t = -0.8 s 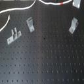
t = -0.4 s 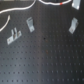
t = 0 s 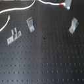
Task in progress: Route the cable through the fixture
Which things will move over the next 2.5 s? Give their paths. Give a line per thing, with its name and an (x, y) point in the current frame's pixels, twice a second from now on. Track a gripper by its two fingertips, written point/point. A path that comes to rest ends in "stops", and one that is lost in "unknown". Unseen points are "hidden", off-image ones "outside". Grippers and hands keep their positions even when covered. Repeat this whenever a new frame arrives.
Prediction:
white cable: (42, 2) (44, 2) (46, 2) (47, 2) (49, 2) (49, 1)
left gripper: (67, 9)/(68, 8) (59, 7)/(61, 7) (53, 5)/(55, 5) (49, 3)/(50, 3) (46, 4)/(47, 4) (45, 3)/(46, 3)
right gripper: outside outside (79, 5)/(81, 5) (77, 9)/(79, 9) (74, 15)/(76, 15) (72, 16)/(74, 16)

